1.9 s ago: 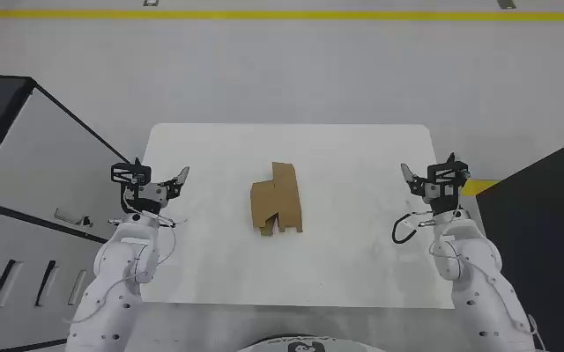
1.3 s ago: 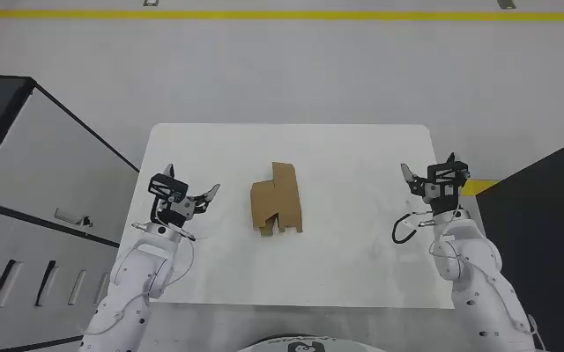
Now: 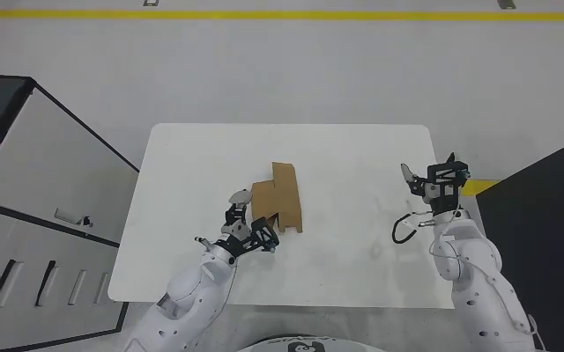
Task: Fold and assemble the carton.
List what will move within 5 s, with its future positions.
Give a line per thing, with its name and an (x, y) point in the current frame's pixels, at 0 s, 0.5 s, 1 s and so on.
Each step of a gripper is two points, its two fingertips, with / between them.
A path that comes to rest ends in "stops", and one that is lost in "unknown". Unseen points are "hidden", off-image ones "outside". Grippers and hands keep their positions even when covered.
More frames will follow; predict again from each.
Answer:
brown cardboard carton: (278, 201) (278, 201) (278, 201) (278, 201) (277, 201) (276, 200) (275, 200) (275, 200) (275, 199) (274, 194) (280, 186)
robot's left gripper: (242, 189)/(267, 226) (250, 193)/(266, 229) (255, 193)/(270, 229) (259, 195)/(272, 231) (256, 193)/(268, 227) (255, 195)/(267, 229) (252, 197)/(264, 227) (256, 201)/(263, 218) (260, 199)/(267, 215) (263, 200)/(265, 206) (266, 185)/(266, 185)

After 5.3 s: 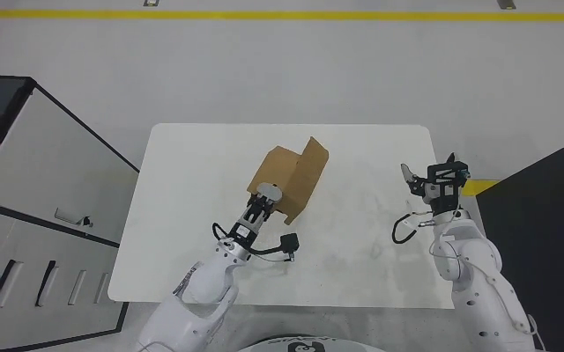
brown cardboard carton: (289, 180) (299, 184) (299, 193) (293, 205) (291, 211) (290, 212) (294, 215) (298, 218) (295, 216) stops
robot's left gripper: (275, 184)/(275, 185) (284, 184)/(284, 184) (282, 202)/(282, 202) (276, 208)/(276, 207) (274, 215)/(274, 215) (271, 214)/(271, 214) (278, 222)/(278, 221) (281, 220)/(281, 219) (279, 220)/(279, 219) (281, 224)/(281, 224) (277, 223)/(277, 223)
robot's right gripper: (397, 166)/(454, 157) (390, 170)/(444, 157) (391, 193)/(426, 160) (392, 193)/(405, 173) (405, 183)/(400, 179) (402, 164)/(375, 198) (385, 168)/(367, 190) (376, 186)/(355, 198) (385, 167)/(357, 206) (372, 157)/(345, 214) (355, 164)/(333, 226)

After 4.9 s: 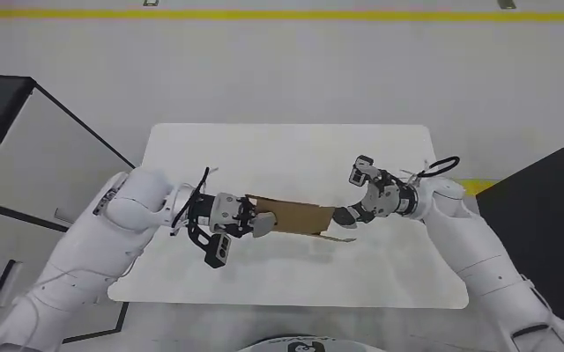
brown cardboard carton: (293, 217) (295, 224) (298, 228) (299, 232) (296, 229) (294, 216) (295, 193) (296, 170) (297, 157) (298, 152) (293, 155)
robot's left gripper: (277, 224)/(277, 223) (279, 229)/(279, 228) (282, 234)/(282, 233) (284, 237)/(284, 236) (282, 236)/(282, 235) (277, 224)/(277, 223) (278, 208)/(278, 208) (276, 184)/(276, 184) (264, 163)/(264, 162) (250, 145)/(250, 145) (255, 149)/(256, 149)
robot's right gripper: (357, 163)/(335, 224) (358, 176)/(335, 223) (353, 199)/(331, 223) (332, 221)/(323, 224) (326, 223)/(321, 225) (373, 195)/(339, 214) (423, 157)/(369, 193) stops

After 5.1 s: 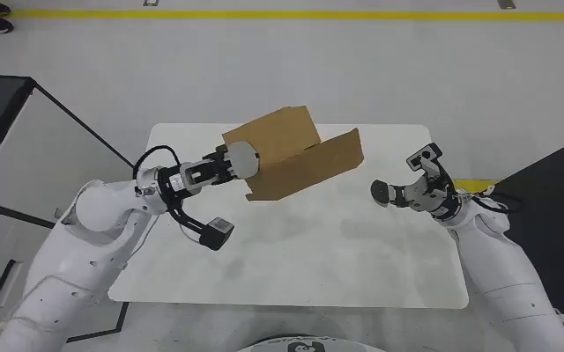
brown cardboard carton: (292, 156) (287, 168) (283, 181) (280, 193) (281, 202) (283, 210) (283, 212) (284, 215) (284, 215) (285, 213) (285, 210)
robot's left gripper: (259, 155)/(259, 155) (264, 167)/(264, 167) (264, 202)/(264, 201) (265, 201)/(265, 200) (267, 212)/(268, 211) (264, 215)/(264, 214) (262, 216)/(262, 216) (266, 223)/(266, 222) stops
robot's right gripper: (423, 158)/(369, 194) (423, 157)/(369, 193) (424, 147)/(371, 194) (414, 143)/(365, 197) (388, 128)/(353, 194) (342, 140)/(324, 207) (327, 149)/(314, 217) (319, 149)/(307, 216) (311, 156)/(302, 220) (311, 149)/(299, 214) (295, 170)/(290, 206)

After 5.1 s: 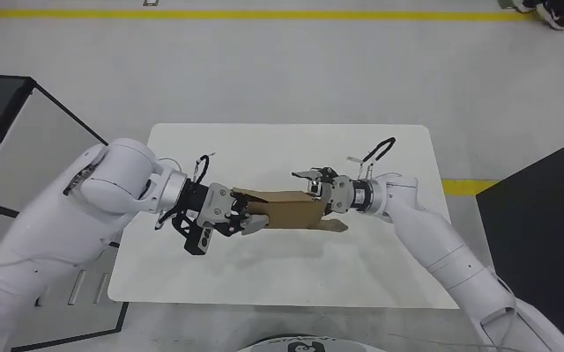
brown cardboard carton: (285, 209) (285, 210) (284, 204) (296, 198) (308, 193) (316, 189) (317, 188) (317, 187) (317, 186) (318, 183) (319, 182)
robot's left gripper: (269, 225)/(269, 225) (269, 225)/(270, 225) (260, 249)/(269, 198) (245, 240)/(254, 181) (246, 236)/(253, 180) (246, 231)/(254, 183) (252, 228)/(256, 185) (254, 209)/(251, 183) (251, 187)/(249, 185) (250, 182)/(248, 190) (245, 159)/(250, 195)
robot's right gripper: (293, 174)/(290, 202) (289, 185)/(288, 203) (289, 196)/(289, 196) (310, 181)/(310, 182) (320, 184)/(320, 185) (328, 186)/(328, 186) (332, 187)/(331, 187) (331, 184)/(330, 185) (331, 184)/(331, 184) (333, 180)/(332, 180) (333, 179)/(333, 179)

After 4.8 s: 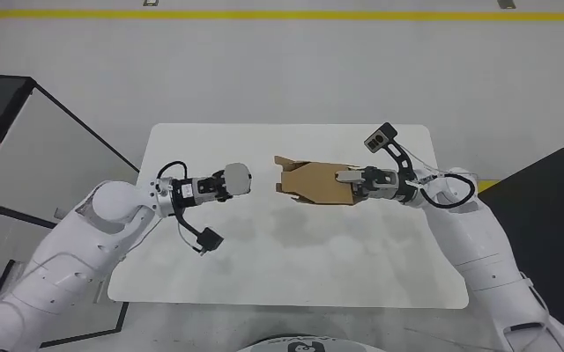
brown cardboard carton: (319, 182) (319, 182) (318, 182) (318, 183) (317, 180) (316, 169) stops
robot's left gripper: (248, 176)/(249, 190) (240, 152)/(252, 202) (242, 146)/(253, 205) (244, 145)/(260, 209) (247, 144)/(263, 208) (253, 154)/(265, 221) (271, 164)/(276, 234) (280, 169)/(280, 239) (276, 163)/(279, 231) (284, 169)/(283, 237) (275, 163)/(279, 230)
robot's right gripper: (333, 179)/(333, 179) (333, 179)/(333, 179) (333, 179)/(333, 179) (330, 180)/(330, 181) (329, 179)/(328, 179) (327, 164)/(327, 164) (323, 165)/(322, 165) (324, 163)/(324, 164) (321, 166)/(321, 167) stops

